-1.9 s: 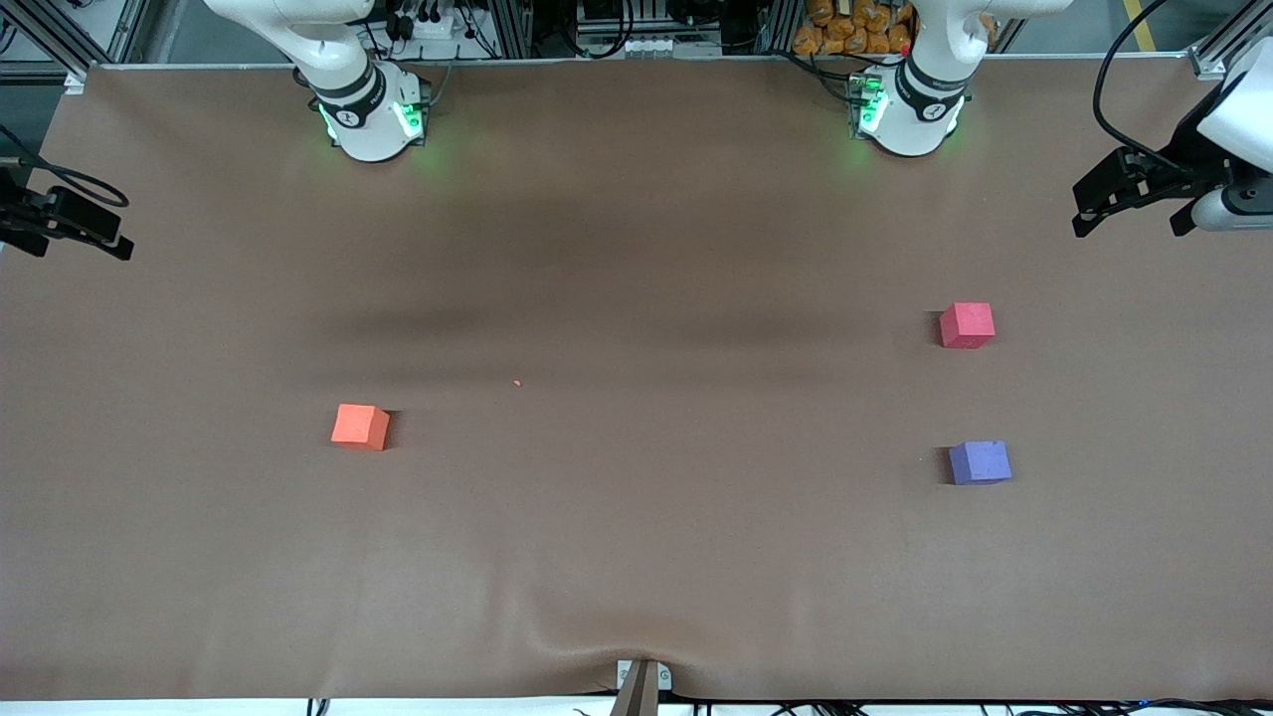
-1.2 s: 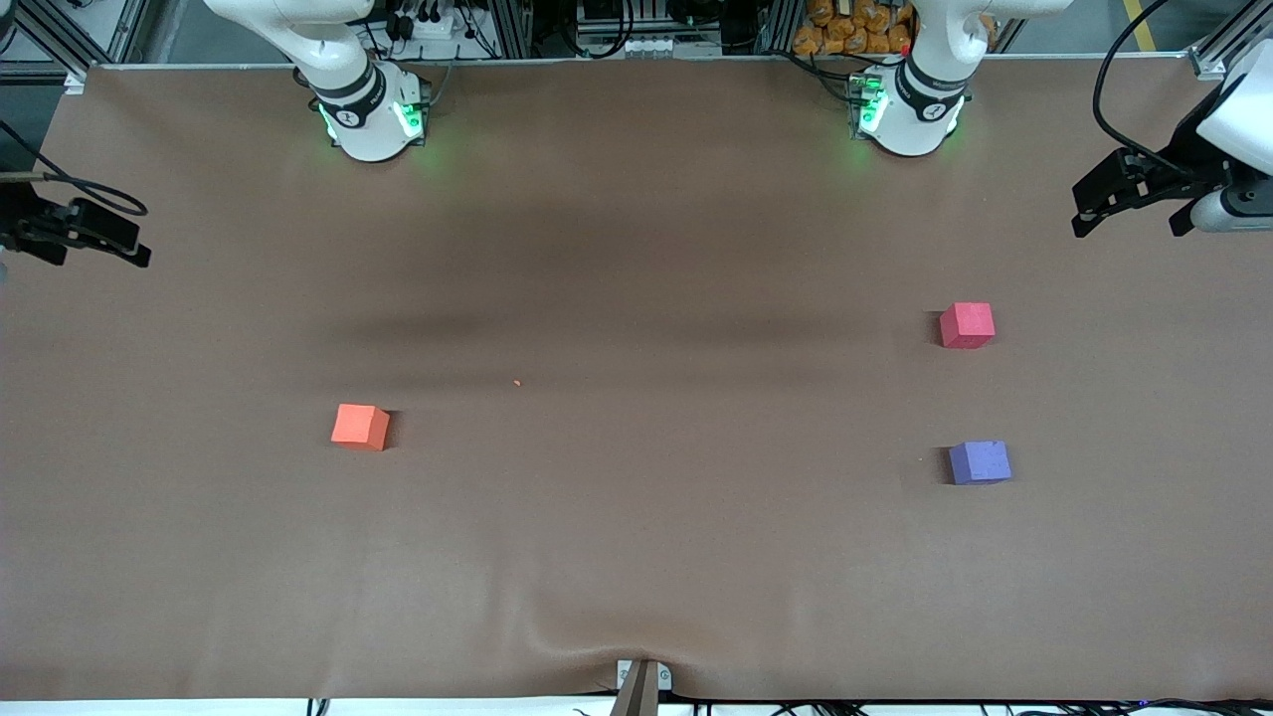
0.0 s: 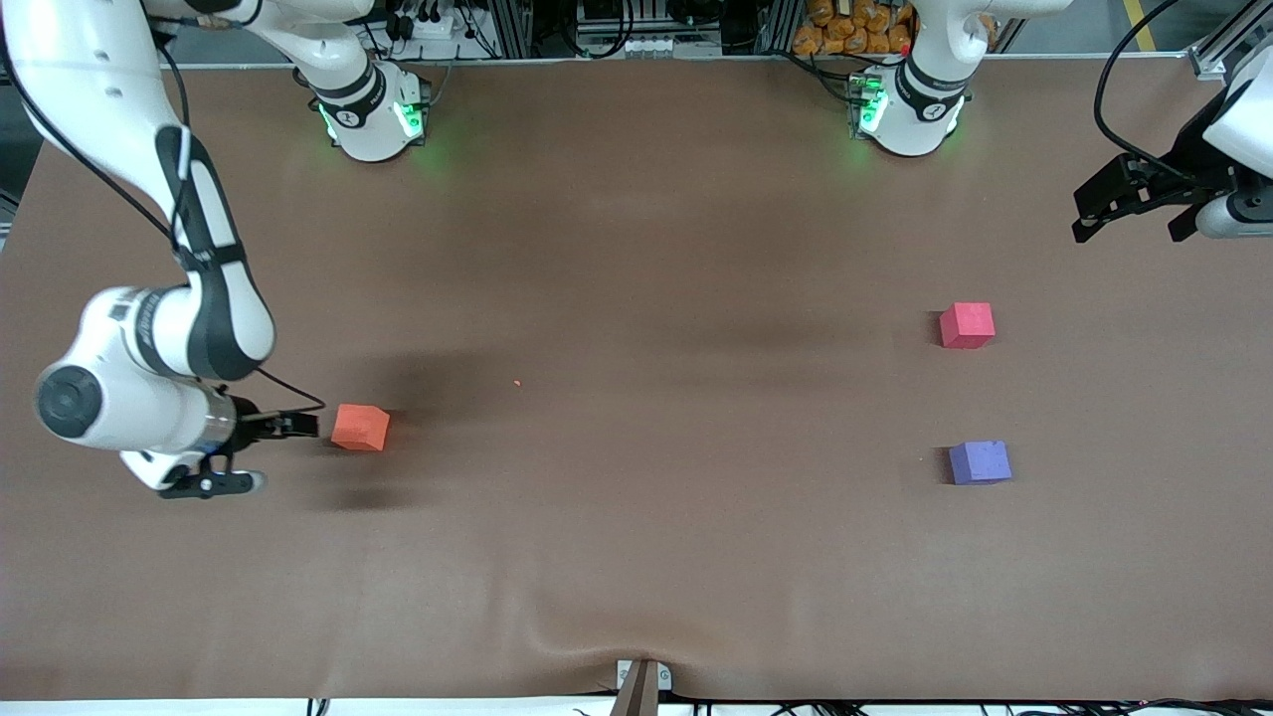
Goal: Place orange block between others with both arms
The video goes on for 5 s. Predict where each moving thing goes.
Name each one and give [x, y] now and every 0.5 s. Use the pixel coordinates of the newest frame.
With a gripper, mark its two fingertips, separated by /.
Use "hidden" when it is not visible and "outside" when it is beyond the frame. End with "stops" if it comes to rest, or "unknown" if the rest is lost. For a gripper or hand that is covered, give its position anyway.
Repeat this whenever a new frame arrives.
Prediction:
orange block: [360, 426] [360, 426] [360, 426] [360, 426] [359, 425] [360, 423] [463, 384] [555, 352] [590, 350] [624, 349] [653, 349]
robot's right gripper: [254, 435]/[310, 430] [312, 432]/[362, 428] [325, 427]/[374, 424] [342, 428]/[383, 424] [350, 435]/[380, 429] [351, 421]/[382, 405] [439, 399]/[470, 376] [558, 348]/[593, 331] [635, 318]/[671, 308] [637, 322]/[669, 316] [636, 348]/[666, 346]

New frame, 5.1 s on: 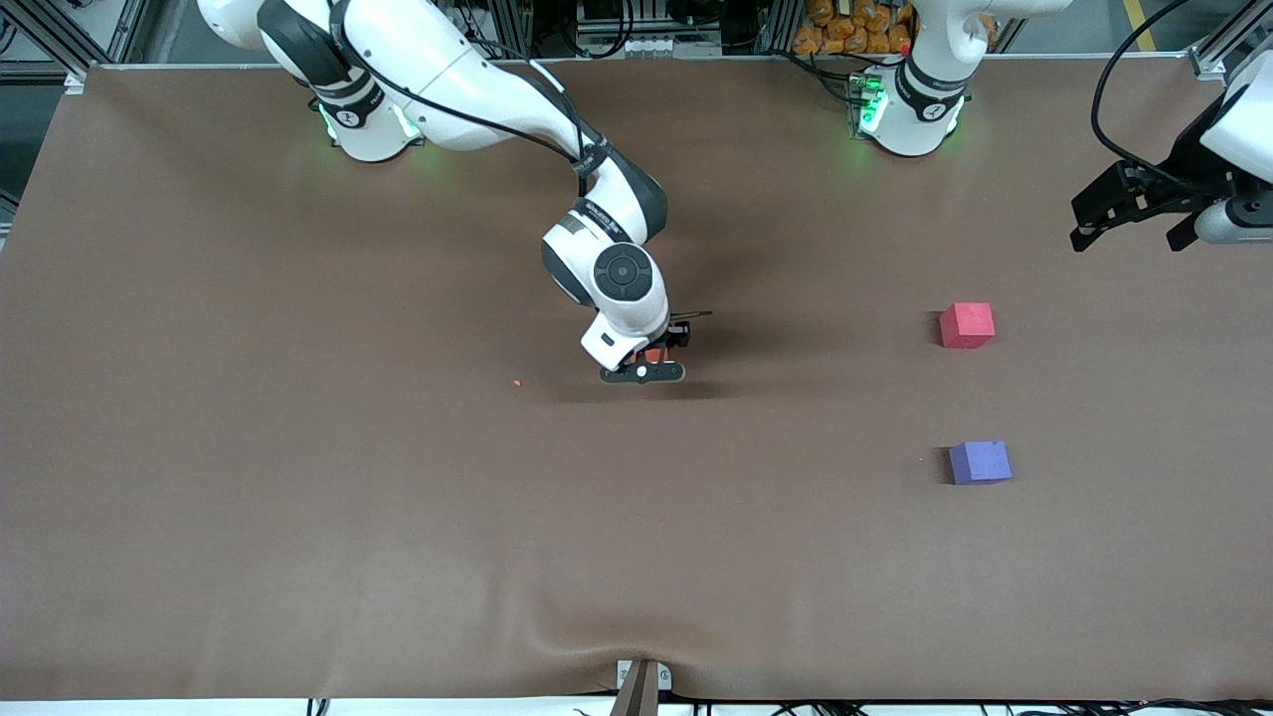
orange block: [654, 350] [656, 346] [656, 346] [656, 346] [656, 346] hidden hidden [656, 346] [656, 346] [657, 347] [692, 368]
robot's left gripper: [1078, 246]/[1166, 244] [1078, 246]/[1166, 244] [1080, 246]/[1168, 244] [1058, 259]/[1144, 258] [856, 326]/[928, 323] [680, 347]/[742, 344] [638, 353]/[692, 353] [619, 334]/[671, 337] [626, 334]/[677, 336] [639, 333]/[677, 335] [666, 367]/[700, 364]
robot's right gripper: [637, 348]/[666, 347] [633, 346]/[681, 344] [590, 344]/[646, 347] [519, 369]/[577, 376] [453, 399]/[510, 400] [400, 422]/[455, 422] [358, 433]/[412, 430] [329, 438]/[385, 428] [263, 410]/[327, 397] [178, 357]/[255, 345] [118, 310]/[202, 302]

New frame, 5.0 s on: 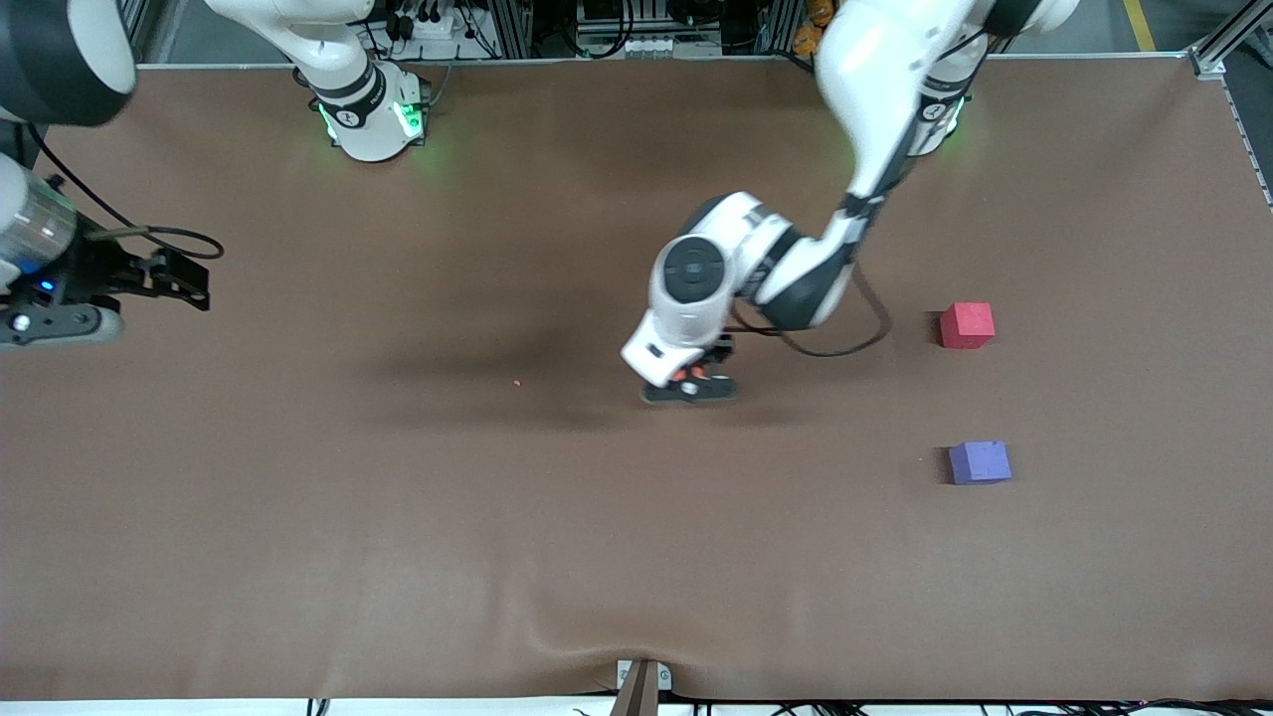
orange block: [686, 366] [846, 412] [971, 408] [984, 404] [973, 396] stops
robot's left gripper: [663, 364]/[697, 362] [832, 393]/[867, 387] [957, 394]/[989, 393] [972, 391]/[1001, 389] [960, 382]/[988, 381] [960, 379]/[989, 378] [957, 379]/[991, 379] [966, 400]/[1025, 397] [1011, 362]/[1085, 355] [1060, 318]/[1144, 309] [1093, 241]/[1187, 232]
robot's right gripper: [121, 311]/[204, 303] [47, 291]/[132, 292] [70, 282]/[151, 283] [64, 278]/[145, 279] [35, 235]/[120, 238] [43, 236]/[128, 238] [46, 236]/[131, 238] [49, 238]/[133, 240] [49, 239]/[133, 241] [60, 240]/[144, 240] [61, 240]/[145, 240]

